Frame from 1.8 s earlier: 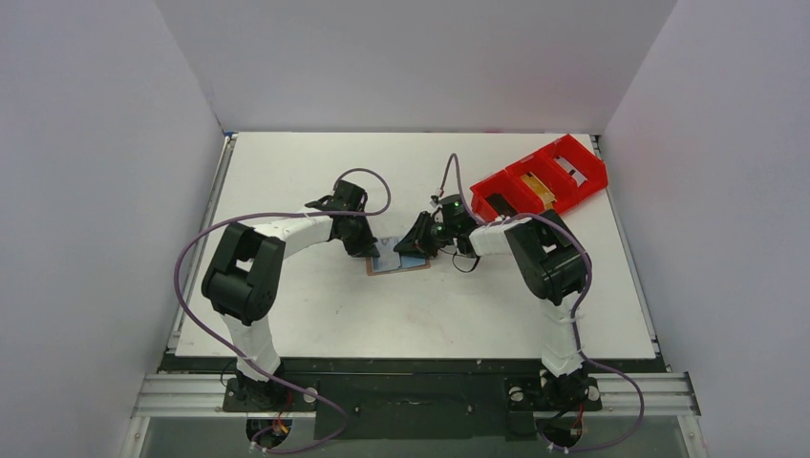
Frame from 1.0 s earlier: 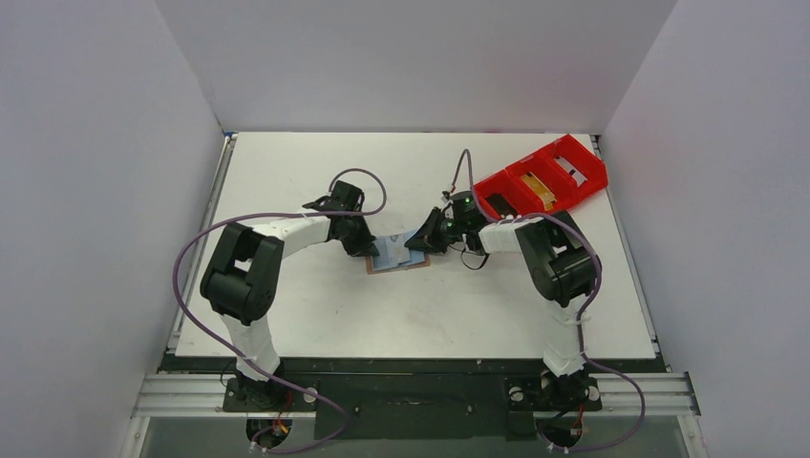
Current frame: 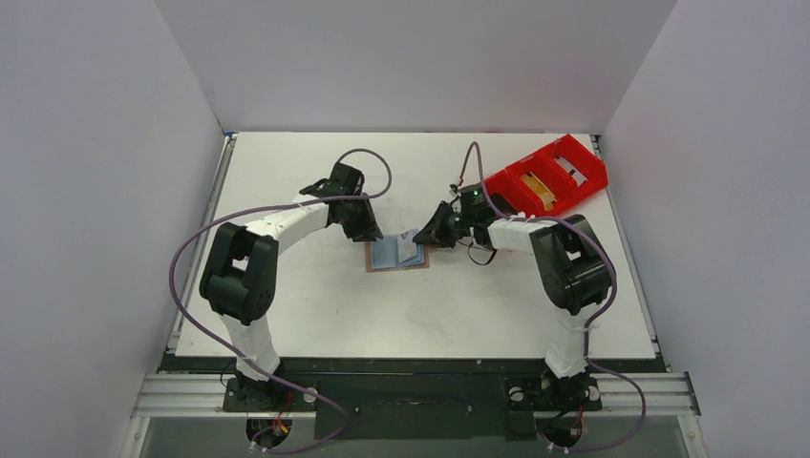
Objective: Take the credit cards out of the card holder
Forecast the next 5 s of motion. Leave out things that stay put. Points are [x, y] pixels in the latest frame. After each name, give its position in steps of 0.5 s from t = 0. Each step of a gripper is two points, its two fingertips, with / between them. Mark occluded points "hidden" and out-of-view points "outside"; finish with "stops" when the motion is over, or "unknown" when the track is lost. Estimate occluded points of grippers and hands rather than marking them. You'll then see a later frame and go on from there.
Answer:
silver credit card: [408, 245] [399, 228] [399, 216] [405, 210] [410, 204] [465, 192] [545, 178] [575, 173] stops
robot's left gripper: [377, 238]/[381, 236] [385, 230]/[392, 225] [393, 212]/[393, 212] [397, 205]/[397, 205] [397, 204]/[399, 199] [382, 213]/[390, 205] [377, 226]/[388, 217] stops
robot's right gripper: [414, 240]/[414, 240] [407, 222]/[407, 222] [405, 211]/[405, 211] [403, 208]/[404, 212] [402, 207]/[402, 207] [451, 195]/[451, 195] [555, 170]/[555, 170] [585, 156]/[585, 156] [581, 154]/[581, 154] [575, 147]/[580, 155] [567, 137]/[572, 146]

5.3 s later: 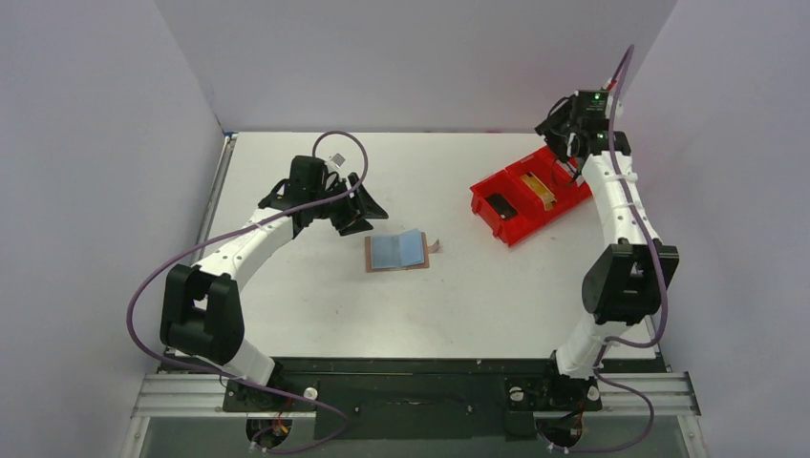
robot's left gripper: [374, 225]/[386, 215] [364, 229]/[378, 220] [350, 235]/[365, 226] [345, 240]/[360, 231] [332, 236]/[347, 226] [333, 244]/[348, 235] [363, 257]/[373, 251] [373, 251]/[380, 247] [375, 253]/[382, 250] stops
robot's right gripper: [537, 130]/[547, 142] [446, 199]/[460, 205] [401, 248]/[414, 249] [383, 243]/[396, 244] [377, 253]/[393, 251] [383, 255]/[386, 254] [386, 255]/[386, 255] [385, 255]/[385, 255] [385, 255]/[385, 255] [382, 253]/[388, 254] [393, 239]/[400, 241]

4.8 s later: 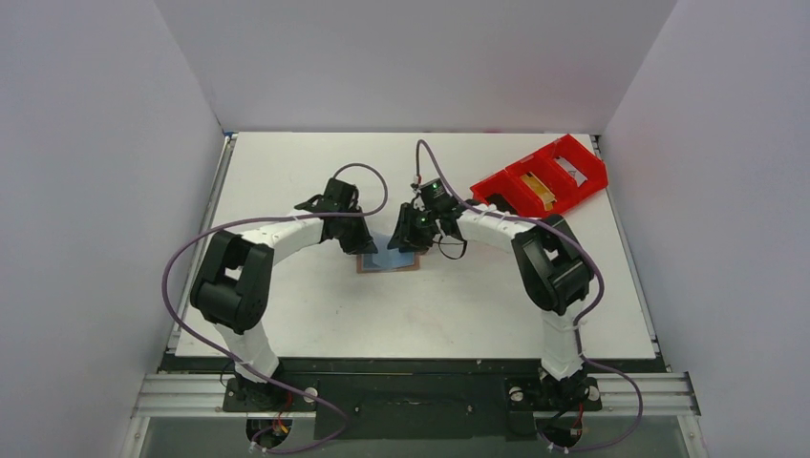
robot's left gripper: [377, 250]/[377, 250] [395, 245]/[399, 244] [405, 251]/[409, 250] [396, 240]/[402, 237] [369, 244]/[374, 241] [349, 250]/[354, 247] [347, 251]/[353, 248] [351, 252]/[355, 250] [361, 258]/[366, 256] stops
robot's right gripper: [389, 247]/[396, 249] [404, 230]/[411, 232] [423, 232]/[430, 235] [411, 232]/[419, 234] [380, 232]/[388, 233] [372, 252]/[384, 252] [369, 256]/[379, 255] [377, 256]/[377, 256] stops

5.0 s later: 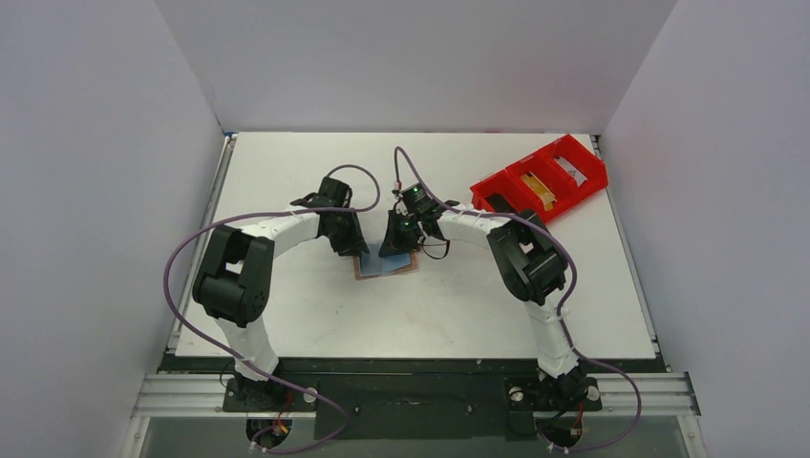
robot's left gripper: [362, 253]/[367, 251] [362, 253]/[367, 251] [364, 254]/[369, 252] [375, 256]/[377, 255] [375, 255]/[375, 255] [377, 255]/[377, 255] [390, 246]/[390, 246] [397, 244]/[404, 241] [404, 247]/[414, 243] [402, 242]/[413, 237] [389, 233]/[400, 227]
robot's right gripper: [379, 255]/[379, 255] [379, 255]/[379, 255] [379, 255]/[379, 255] [379, 255]/[379, 255] [382, 248]/[388, 249] [402, 248]/[404, 248] [408, 257]/[408, 257] [411, 255]/[411, 255] [421, 230]/[421, 230] [423, 234]/[423, 234] [416, 229]/[416, 229]

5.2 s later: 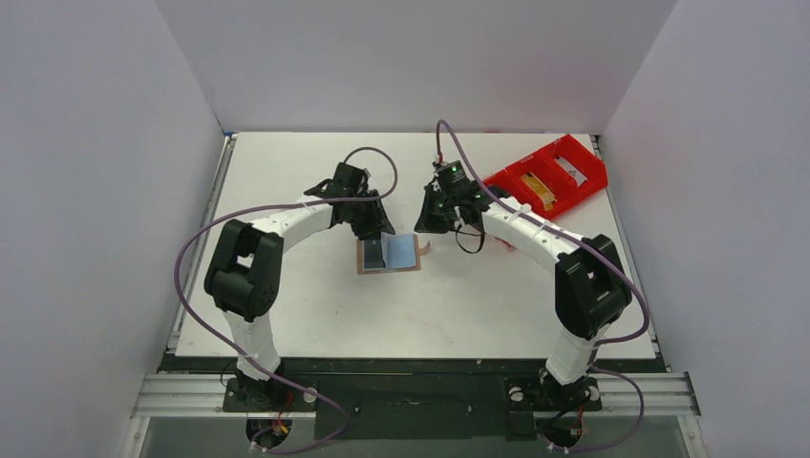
robot's left gripper: [386, 235]/[393, 232] [401, 243]/[407, 241] [402, 247]/[408, 244] [391, 238]/[396, 235] [394, 245]/[394, 245] [398, 251]/[398, 251] [369, 238]/[369, 238] [365, 246]/[365, 246] [366, 252]/[366, 252] stops
robot's right gripper: [414, 229]/[414, 229] [411, 233]/[411, 233] [401, 252]/[401, 252] [401, 257]/[401, 257] [403, 255]/[403, 255] [403, 251]/[403, 251] [392, 239]/[393, 239] [381, 250]/[382, 250] stops

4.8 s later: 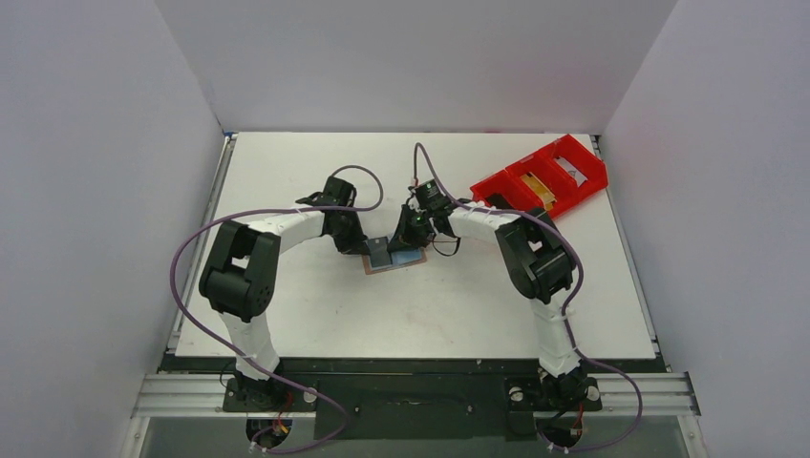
robot's right gripper: [387, 250]/[387, 250] [388, 249]/[388, 249] [387, 249]/[389, 249] [388, 247]/[389, 248] [390, 247]/[390, 247] [391, 247]/[391, 247] [390, 247]/[392, 248] [387, 248]/[389, 249] [389, 249]/[389, 249] [393, 250]/[393, 250] [403, 250]/[403, 250]

